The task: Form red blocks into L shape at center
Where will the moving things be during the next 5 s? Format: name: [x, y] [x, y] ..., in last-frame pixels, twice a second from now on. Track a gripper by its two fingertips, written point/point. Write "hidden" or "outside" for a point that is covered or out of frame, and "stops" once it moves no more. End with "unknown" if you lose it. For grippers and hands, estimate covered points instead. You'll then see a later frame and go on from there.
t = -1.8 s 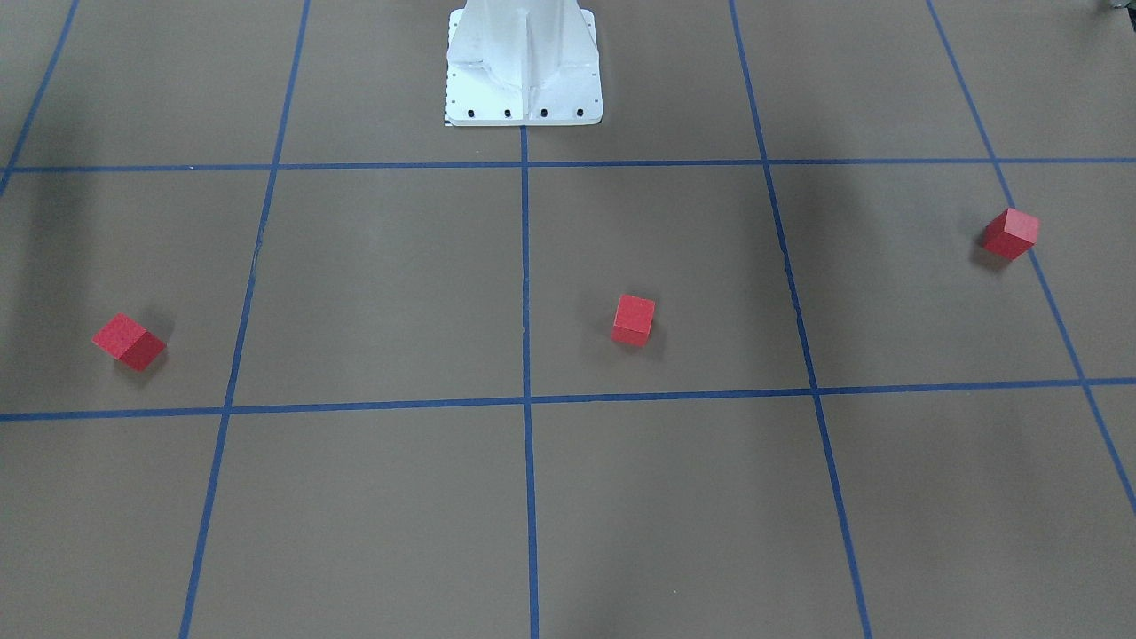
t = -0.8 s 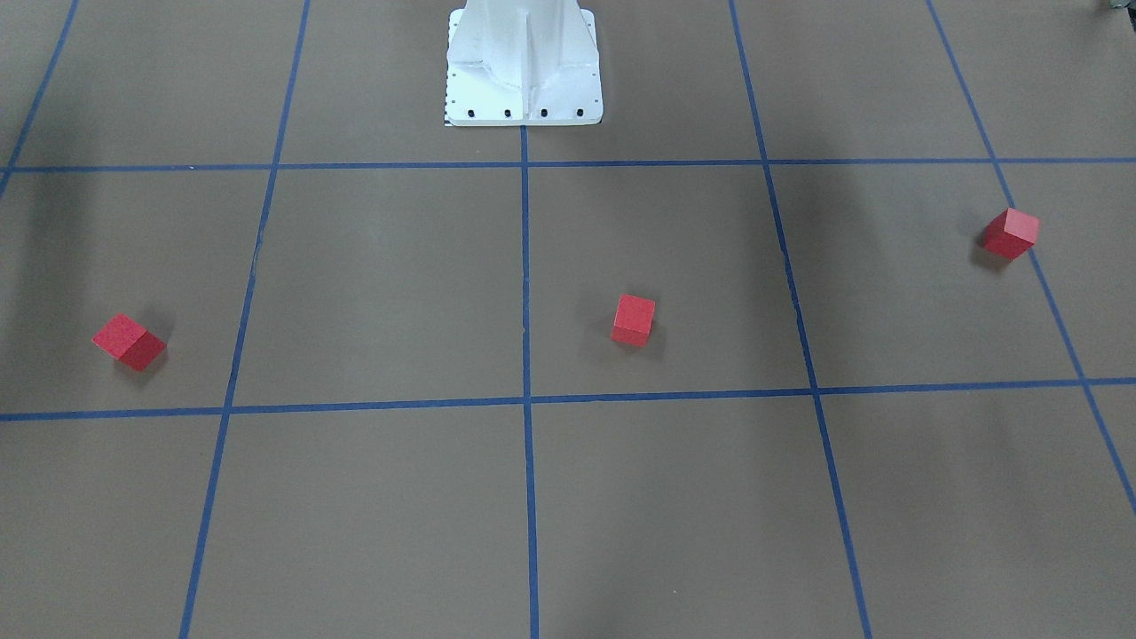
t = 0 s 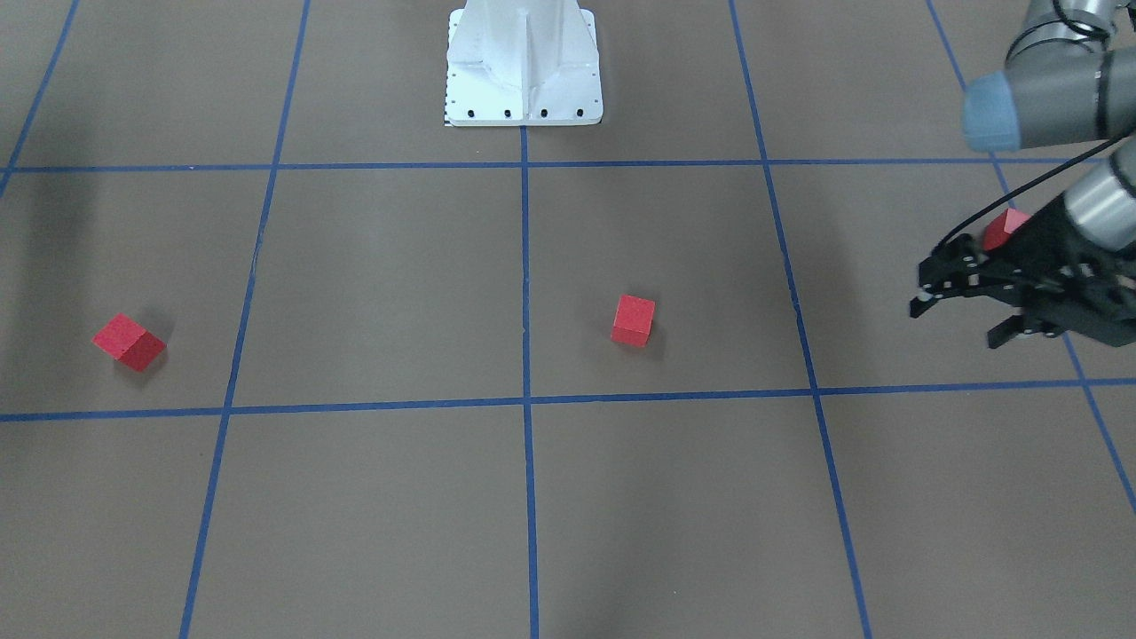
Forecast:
red block: [634, 319] [634, 319] [634, 319] [634, 320] [634, 322] [619, 328] [581, 341] [543, 354] [530, 353] stops
robot's left gripper: [955, 344]/[882, 316] [726, 328]/[659, 308] [669, 324]/[607, 303] [659, 328]/[600, 310] [661, 333]/[606, 316] [639, 330]/[605, 322] [595, 335]/[559, 329] [558, 363]/[521, 360] [546, 362]/[509, 361] [539, 354]/[502, 354] [554, 355]/[492, 354]

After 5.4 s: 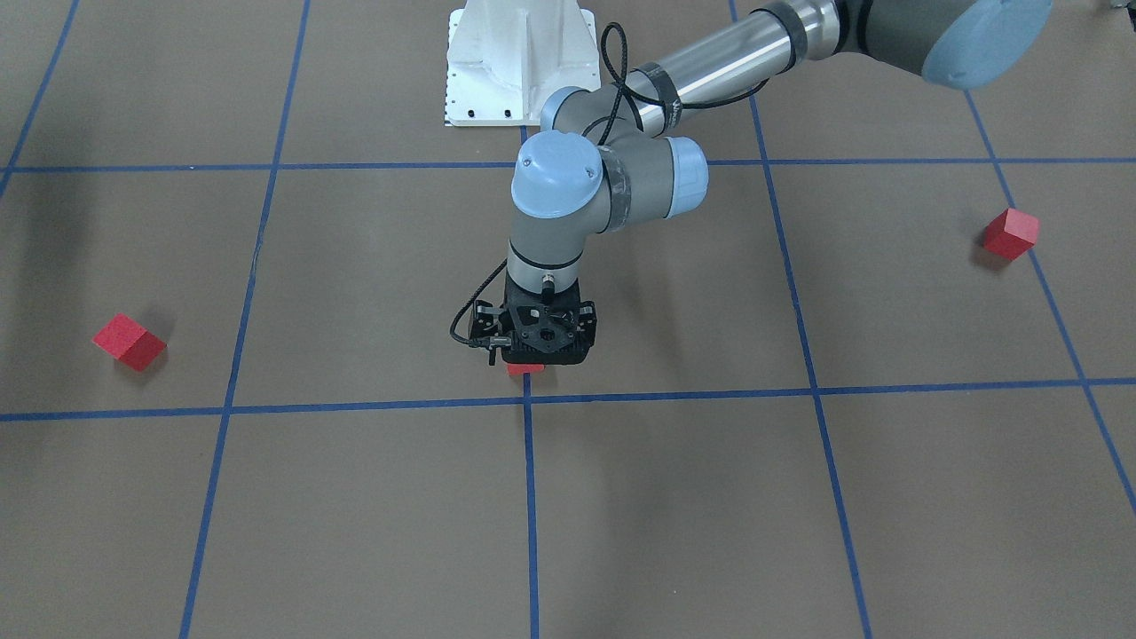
red block: [130, 343] [130, 343] [130, 343] [130, 343] [130, 343] [130, 343] [131, 342] [158, 331] [186, 320] [250, 304] [390, 280]
robot's left gripper: [563, 366]/[496, 365] [609, 391]/[536, 393] [690, 402]/[619, 403] [707, 407]/[636, 408] [711, 409]/[640, 411] [712, 410]/[641, 412] [712, 410]/[641, 411] [712, 411]/[641, 412] [730, 417]/[659, 420] [868, 412]/[797, 412] [1025, 392]/[953, 388]
robot's right gripper: outside [34, 286]/outside [106, 306]/[32, 334] [112, 328]/[45, 328] [153, 343]/[96, 329] [150, 344]/[94, 328] [149, 353]/[93, 335] [150, 362]/[99, 345] [157, 349]/[124, 340] [274, 318]/[238, 319] [419, 290]/[381, 297]

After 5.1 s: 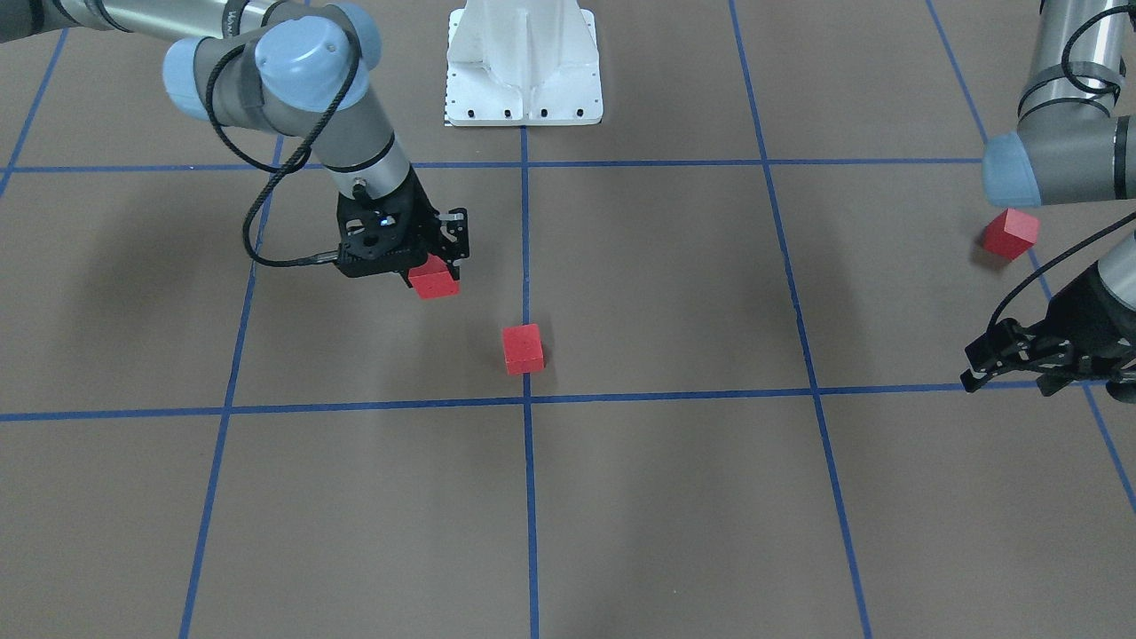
red block: [431, 273] [477, 281] [508, 290] [515, 300] [518, 307] stops
robot's left gripper: [1040, 391]/[968, 386] [1056, 391]/[985, 388] [1059, 392]/[987, 389] [1059, 393]/[987, 390] [1059, 393]/[988, 391] [1059, 393]/[988, 391] [1059, 394]/[988, 392] [1061, 400]/[991, 397] [1061, 401]/[991, 398] [1065, 390]/[996, 388] [1089, 313]/[1027, 309]
robot's right gripper: [452, 279]/[414, 286] [511, 283]/[474, 290] [529, 298]/[493, 304] [537, 309]/[501, 314] [534, 313]/[498, 318] [533, 316]/[496, 320] [533, 316]/[496, 320] [531, 321]/[493, 325] [542, 317]/[483, 323] [547, 319]/[482, 325] [501, 317]/[428, 321]

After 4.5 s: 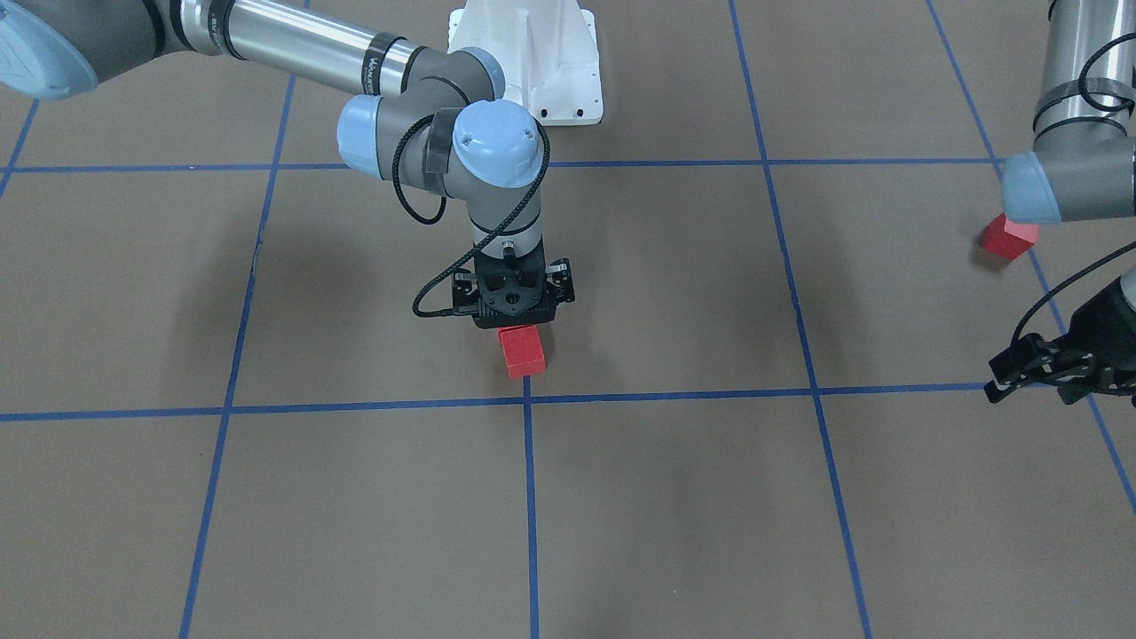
red block: [1010, 233] [1010, 233] [1010, 233] [1010, 233] [1010, 233] [1010, 233] [1009, 233] [1008, 233] [997, 249] [954, 284] [873, 310]
robot's left gripper: [1064, 393]/[995, 390] [1088, 318]/[1026, 315] [1100, 256]/[1038, 243] [1070, 231]/[1012, 215] [1054, 227]/[998, 211] [1047, 233]/[992, 217] [1039, 245]/[985, 228] [1027, 246]/[990, 235] [1010, 248]/[978, 242] [989, 298]/[960, 307] [894, 329]/[878, 354]
robot's right gripper: [547, 319]/[482, 325] [507, 317]/[434, 321] [417, 328]/[340, 331] [393, 334]/[317, 337] [389, 336]/[313, 338] [388, 335]/[312, 337] [386, 336]/[310, 337] [385, 336]/[310, 338] [385, 335]/[309, 337] [366, 335]/[289, 341] [368, 332]/[292, 342]

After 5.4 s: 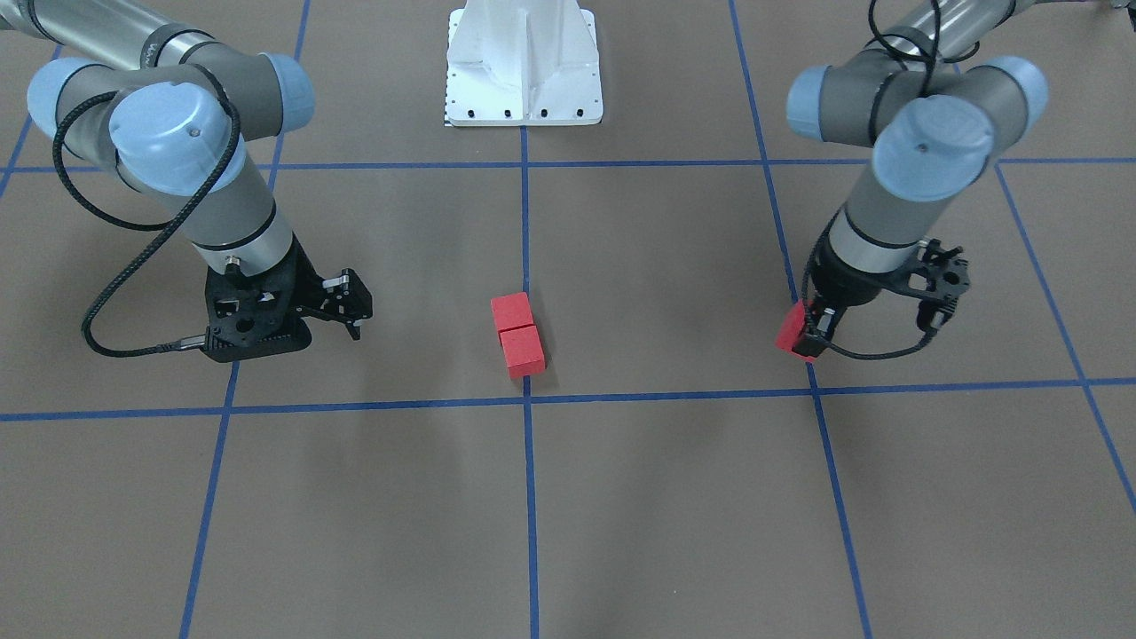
red block: [804, 332] [729, 336] [655, 340] [597, 344] [582, 348] [573, 348] [567, 346] [561, 344] stops
robot's left gripper: [763, 307]/[754, 339] [651, 297]/[648, 330] [602, 317]/[605, 351] [593, 333]/[603, 365] [577, 337]/[589, 369] [563, 332]/[574, 364] [560, 333]/[570, 365] stops
robot's right gripper: [330, 342]/[254, 357] [305, 337]/[231, 353] [297, 334]/[223, 349] [300, 332]/[226, 347] stops

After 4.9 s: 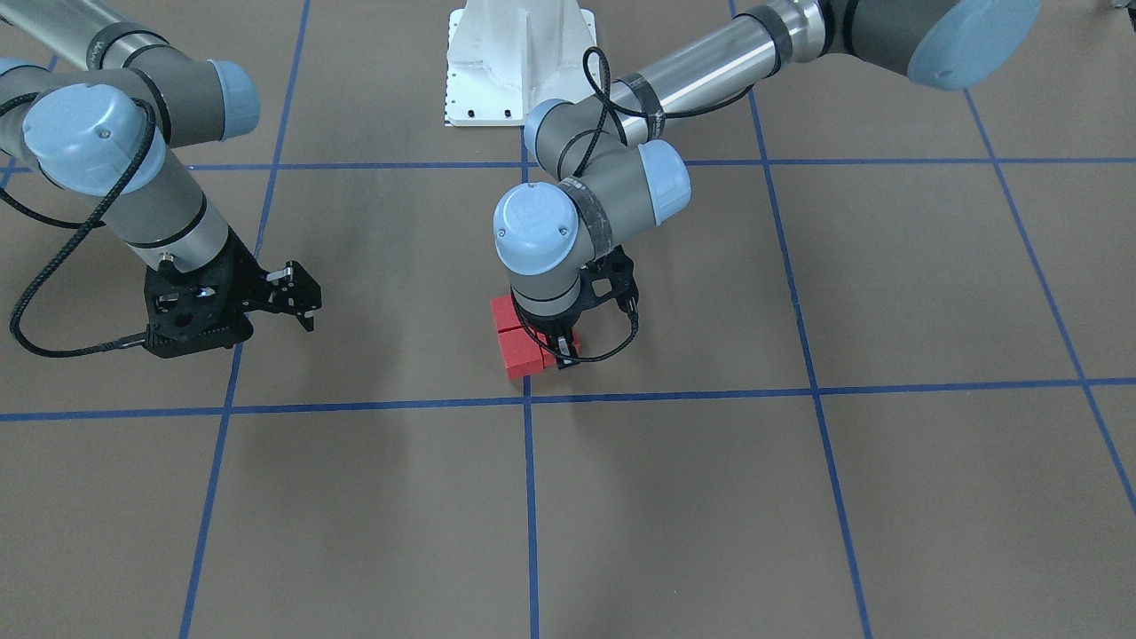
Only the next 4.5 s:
robot's left gripper: [553, 328]/[563, 360] [554, 328]/[564, 360] [553, 328]/[562, 360] [551, 322]/[564, 365] [553, 312]/[570, 368] [584, 297]/[604, 352] [655, 308]/[663, 368] [794, 372]/[768, 433] [949, 429]/[892, 473] outside/[1065, 438]
robot's right gripper: [307, 328]/[233, 344] [310, 328]/[236, 344] [310, 328]/[236, 344] [310, 328]/[236, 344] [310, 328]/[236, 345] [310, 328]/[236, 344] [291, 333]/[216, 348] [160, 356]/[78, 365] outside outside

